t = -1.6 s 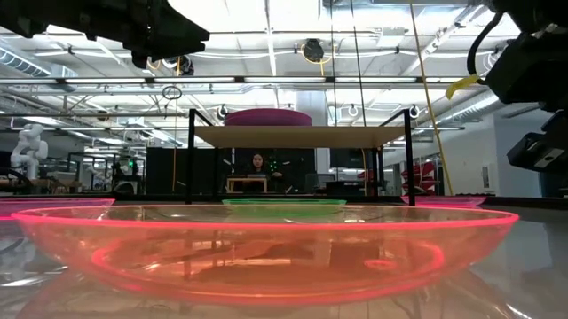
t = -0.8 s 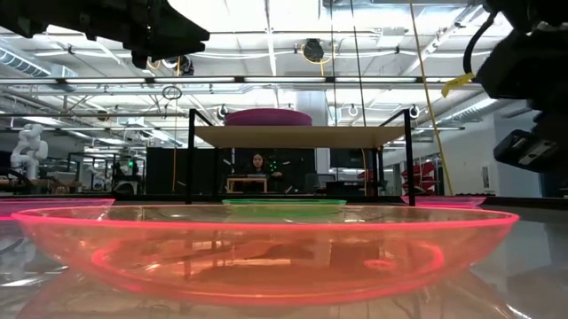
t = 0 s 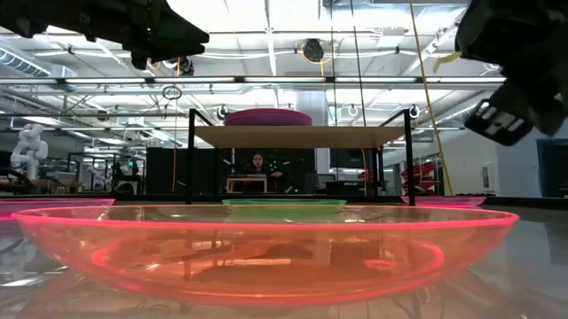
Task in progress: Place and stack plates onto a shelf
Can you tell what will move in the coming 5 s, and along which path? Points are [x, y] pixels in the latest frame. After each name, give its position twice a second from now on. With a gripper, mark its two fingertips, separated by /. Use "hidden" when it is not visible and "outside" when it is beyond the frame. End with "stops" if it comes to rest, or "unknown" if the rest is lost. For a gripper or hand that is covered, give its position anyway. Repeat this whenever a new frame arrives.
red plate: hidden hidden hidden hidden hidden [276, 52] [277, 72] [281, 76] [278, 87] [273, 100] [269, 110]
robot's left gripper: [205, 47]/[209, 37] [205, 48]/[209, 38] [205, 48]/[209, 38] [205, 48]/[209, 39] [205, 50]/[210, 40] [205, 50]/[210, 41] [205, 53]/[209, 43] [206, 53]/[210, 45] [206, 59]/[212, 52] [206, 62]/[211, 55] [206, 44]/[209, 35]
robot's right gripper: [546, 109]/[526, 125] outside/[563, 192] outside [403, 81]/[403, 81] [363, 30]/[363, 30] [309, 54]/[309, 54] [311, 66]/[312, 66] [322, 66]/[323, 67] [312, 83]/[313, 84] [307, 88]/[313, 92] outside

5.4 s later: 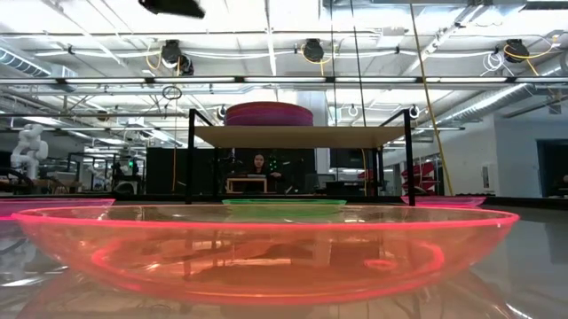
beige plate: hidden hidden hidden hidden hidden hidden [62, 13] [258, 51] [263, 145] [265, 177] [266, 186]
translucent green plate: [284, 206] [284, 206] [284, 206] [284, 206] [284, 206] [284, 206] [284, 206] [284, 206] [283, 153] [305, 153] [332, 170]
robot's left gripper: [205, 15]/[198, 8] [69, 112]/[24, 93] outside outside outside outside [161, 23]/[153, 15] outside [237, 5]/[239, 3] outside [253, 8]/[252, 6]

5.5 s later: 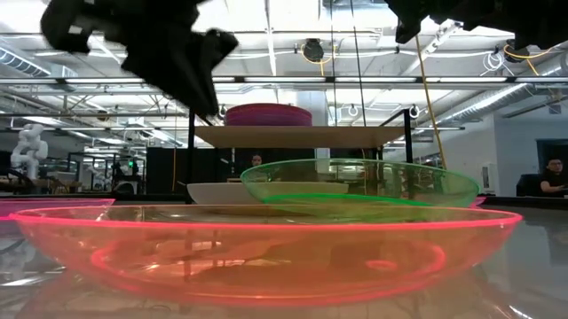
beige plate: [267, 194] [268, 194] [267, 173] [264, 139] [275, 90] [270, 89] [267, 103] stops
robot's left gripper: [217, 114]/[209, 115] [230, 178]/[209, 190] [224, 189]/[214, 196] [231, 145]/[230, 145] [255, 70]/[255, 70] [255, 97]/[254, 98] [255, 89]/[255, 97] outside outside outside outside
robot's right gripper: outside outside outside outside outside outside/[368, 5] outside/[368, 5] [373, 21]/[368, 31] [379, 14]/[372, 27] [472, 19]/[439, 41] [476, 161]/[441, 157]

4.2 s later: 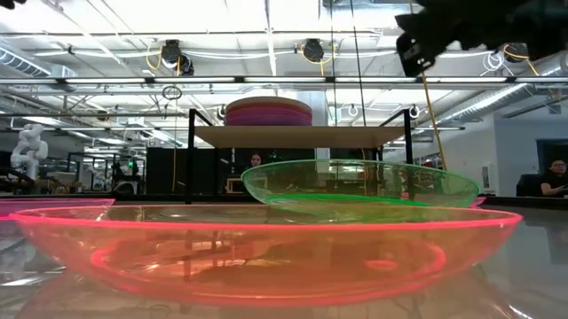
translucent green plate: [359, 187] [359, 187] [359, 187] [362, 175] [356, 145] [351, 75] [354, 112] [356, 118] [358, 124] stops
robot's left gripper: outside outside outside outside outside [220, 5]/outside [222, 8]/outside [222, 11]/outside [222, 14]/[224, 2] [222, 18]/[224, 6] [224, 19]/[226, 5]
robot's right gripper: [408, 7]/[392, 24] [491, 82]/[454, 93] [475, 194]/[440, 184] [438, 198]/[431, 194] [382, 116]/[382, 116] [352, 62]/[352, 62] [353, 111]/[353, 111] [349, 112]/[349, 111] [339, 93]/[344, 86] [352, 38]/[358, 37] [389, 29]/[387, 35]

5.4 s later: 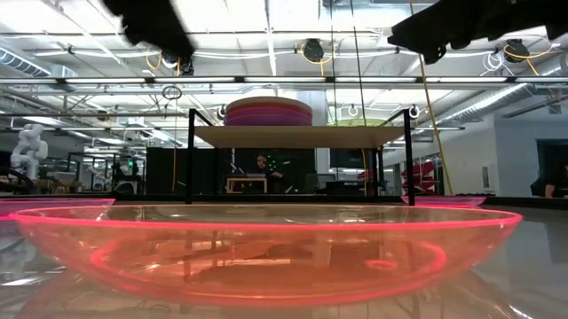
translucent pink plate: [46, 207] [46, 199] [51, 198] [58, 207] [59, 204] [196, 106] [308, 56] [353, 84] [355, 115] [356, 123] [356, 123]
robot's left gripper: [196, 60]/[197, 50] [77, 184]/[72, 188] [51, 204]/[48, 213] [59, 187]/[57, 196] [57, 215]/[51, 225] [156, 132]/[156, 132] [318, 47]/[318, 47] [328, 92]/[328, 92] [340, 92]/[338, 97] [317, 32]/[317, 39] outside
robot's right gripper: [394, 29]/[389, 37] [395, 25]/[390, 33] [395, 24]/[390, 33] [395, 25]/[390, 33] [395, 27]/[390, 35] [395, 25]/[390, 33] outside/[400, 7] outside outside outside/[413, 9] outside/[400, 9]

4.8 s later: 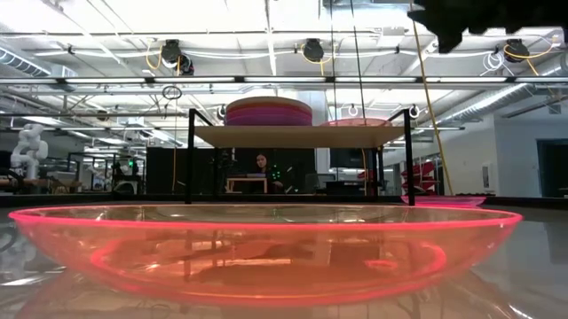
translucent pink plate: [443, 202] [443, 202] [443, 202] [443, 202] [442, 202] [444, 198] [451, 189] [437, 137] [400, 81] [351, 105] [352, 117]
robot's right gripper: [416, 1]/[409, 13] [393, 54]/[388, 57] [428, 143]/[427, 138] [441, 176]/[439, 169] [446, 187]/[446, 180] [450, 189]/[450, 188] [428, 164]/[428, 164] [422, 110]/[422, 110] [391, 55]/[391, 55] [345, 78]/[345, 78] [344, 95]/[345, 95]

